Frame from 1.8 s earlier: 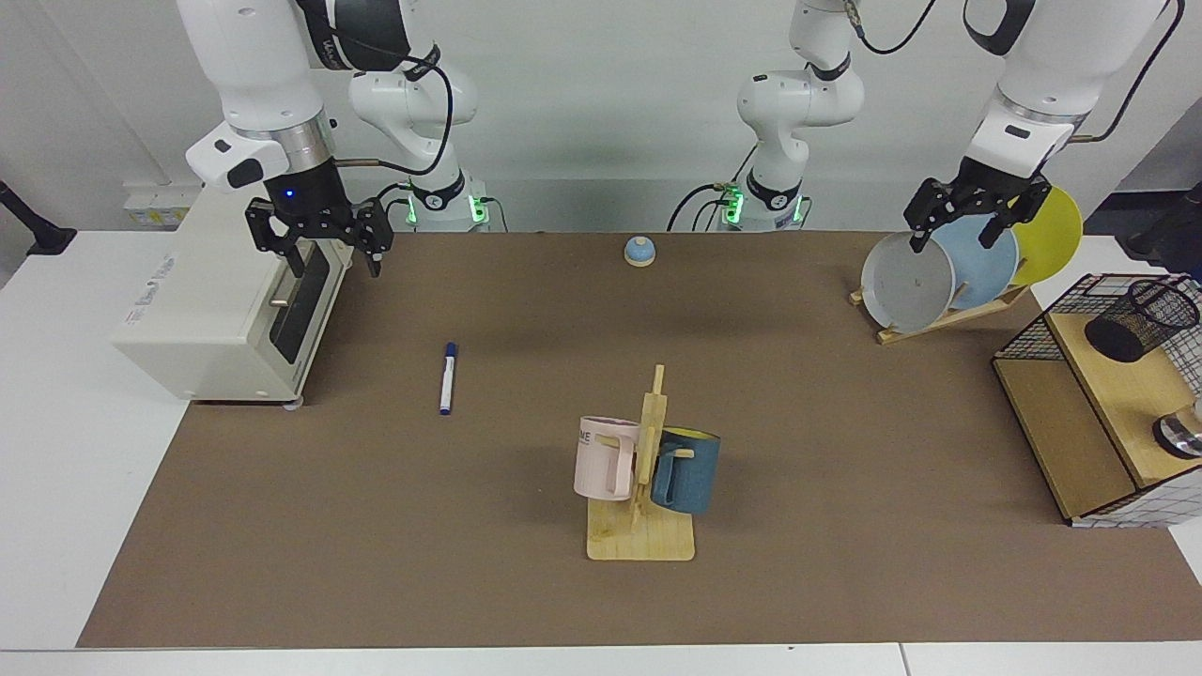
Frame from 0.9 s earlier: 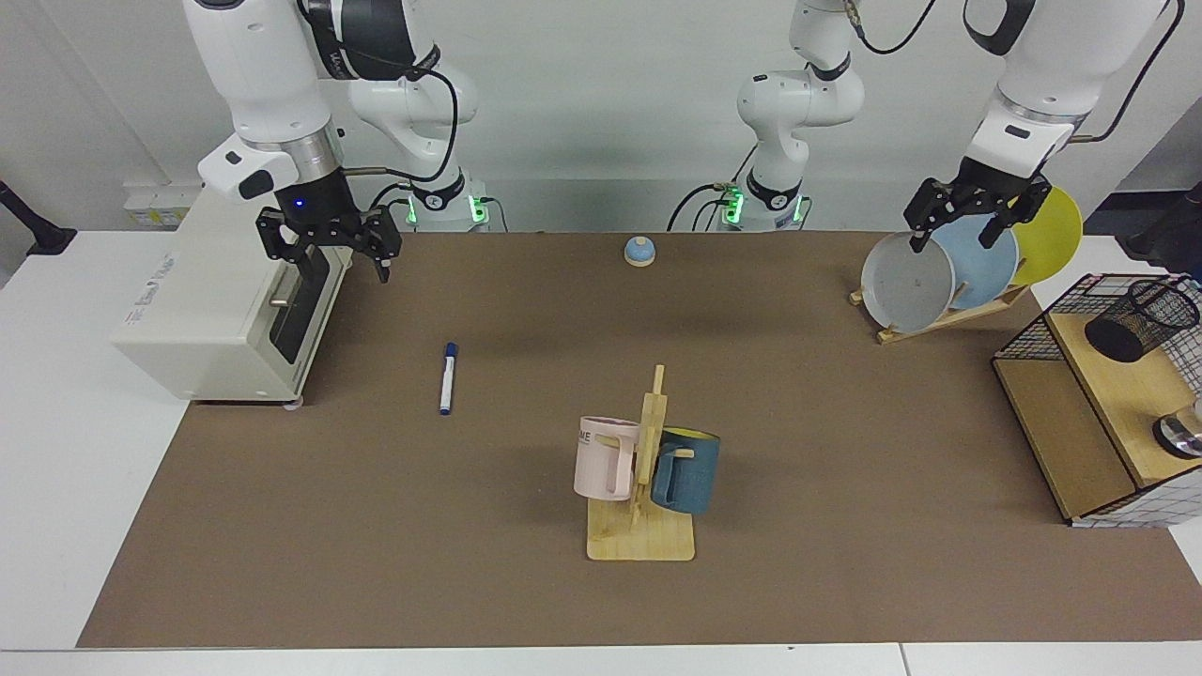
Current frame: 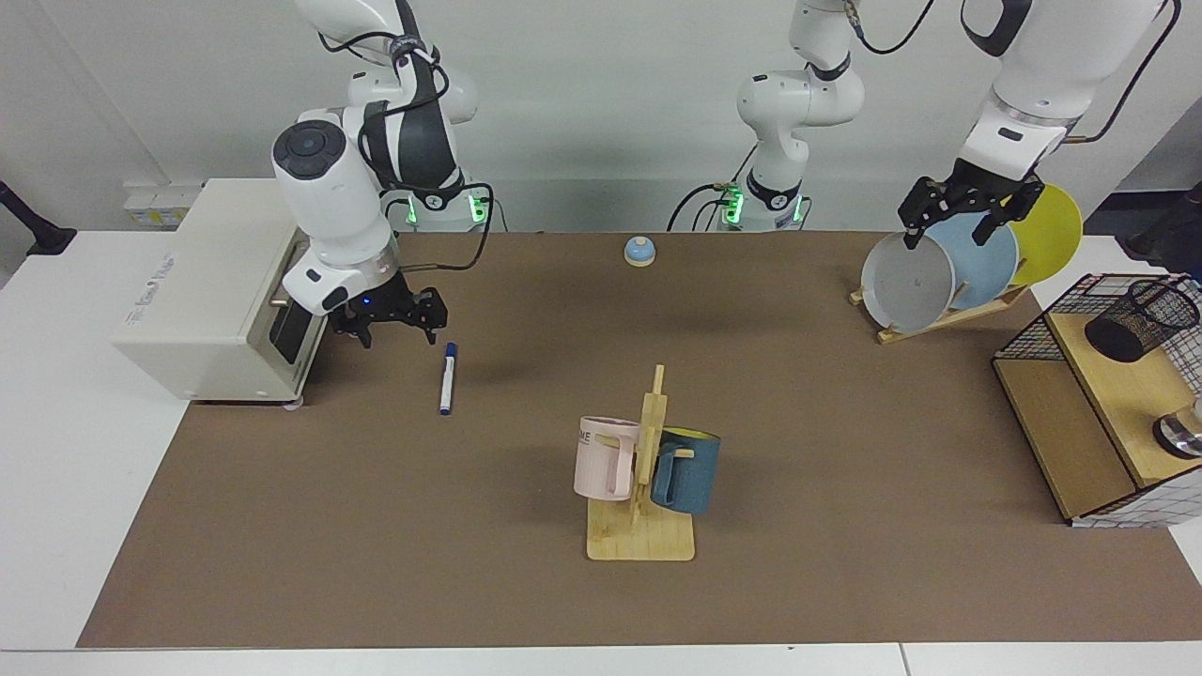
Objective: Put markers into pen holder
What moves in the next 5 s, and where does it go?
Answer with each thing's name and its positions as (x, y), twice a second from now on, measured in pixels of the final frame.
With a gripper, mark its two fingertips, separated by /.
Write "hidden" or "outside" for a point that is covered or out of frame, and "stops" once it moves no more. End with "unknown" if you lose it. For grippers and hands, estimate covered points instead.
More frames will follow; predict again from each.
white marker with blue cap: (447, 377) (447, 377) (447, 377) (447, 377) (446, 377) (447, 373) (500, 337) (557, 309) (598, 291) (632, 277) (645, 275)
robot's left gripper: (911, 245)/(976, 241) (901, 239)/(965, 236) (890, 235)/(954, 233) (887, 233)/(951, 231) (885, 232)/(948, 230) (859, 227)/(922, 235) (826, 218)/(887, 247) (767, 205)/(814, 245) (713, 212)/(751, 254) (673, 223)/(704, 266) (665, 233)/(695, 274)
robot's right gripper: (373, 344)/(432, 341) (399, 374)/(454, 370) (413, 397)/(463, 394) (422, 400)/(462, 399) (440, 400)/(449, 400) (438, 396)/(447, 397) (487, 359)/(496, 361) (543, 323)/(550, 328) (580, 304)/(586, 310) (605, 293)/(610, 300) (625, 285)/(630, 291)

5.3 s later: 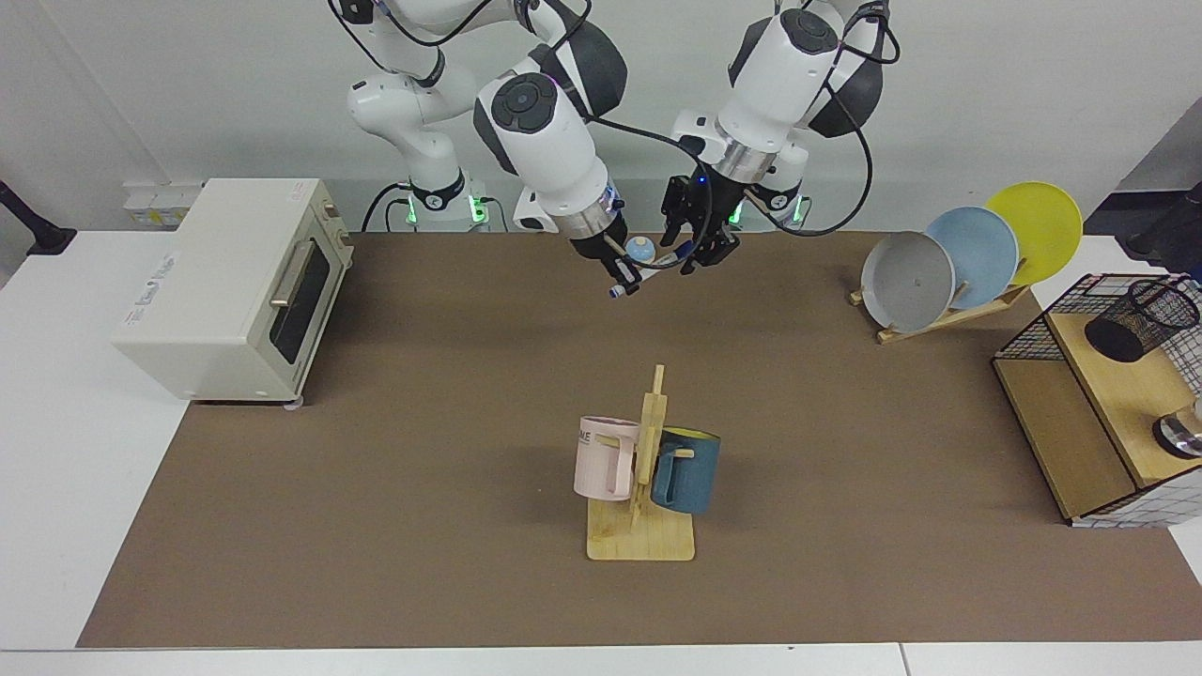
white marker with blue cap: (652, 274) (652, 272) (657, 273) (677, 280) (720, 291) (781, 302) (819, 309) (871, 316) (943, 312) (1035, 298) (1125, 280)
robot's left gripper: (664, 247)/(684, 273) (670, 258)/(676, 266) (672, 260)/(678, 267) (693, 266)/(699, 274) (739, 274)/(746, 281) (791, 280)/(800, 286) (806, 284)/(817, 287) (864, 290)/(875, 291) (939, 292)/(952, 293) (1054, 269)/(1067, 273) (1178, 244)/(1188, 251)
robot's right gripper: (627, 283)/(633, 290) (628, 283)/(633, 290) (601, 273)/(628, 306) (495, 291)/(541, 313) (399, 311)/(457, 314) (368, 331)/(430, 328) (337, 300)/(400, 296) (322, 293)/(386, 287) stops

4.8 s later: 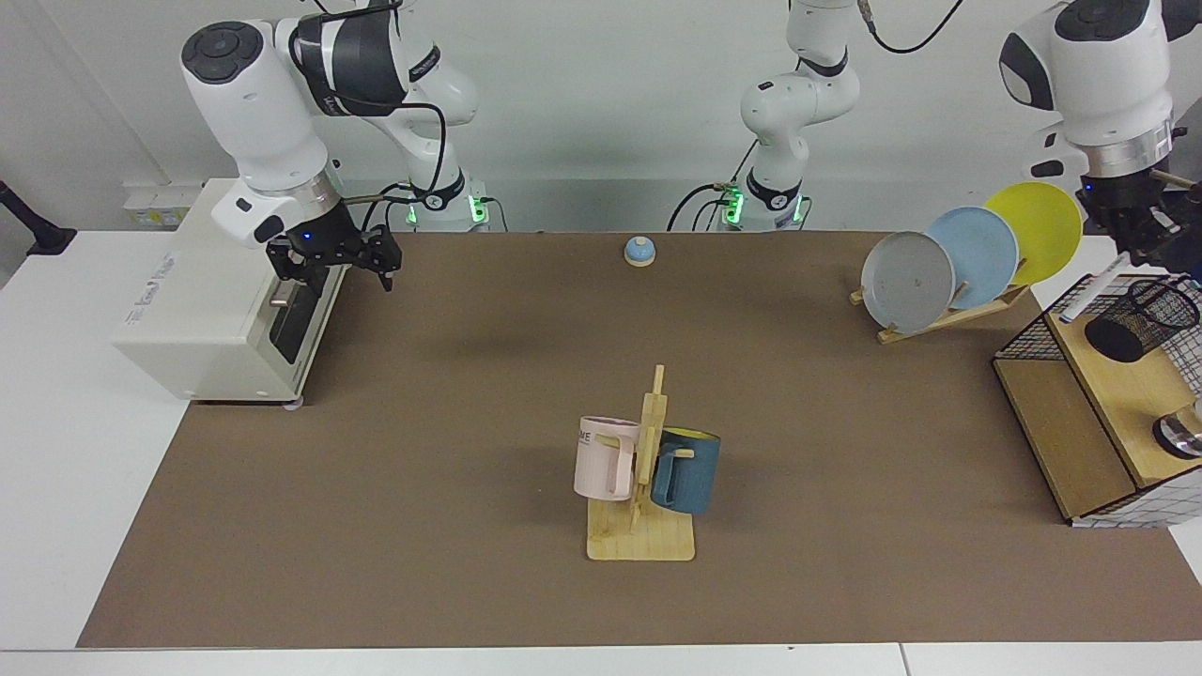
white marker with blue cap: (1101, 282) (1173, 276) (1180, 287) (1172, 297) (1158, 323) stops
robot's left gripper: (1133, 255)/(1145, 261) outside outside outside outside (1114, 242)/(1168, 281) (993, 257)/(1069, 277) (909, 273)/(976, 276) (873, 277)/(935, 272) (859, 269)/(921, 266) (854, 263)/(916, 261)

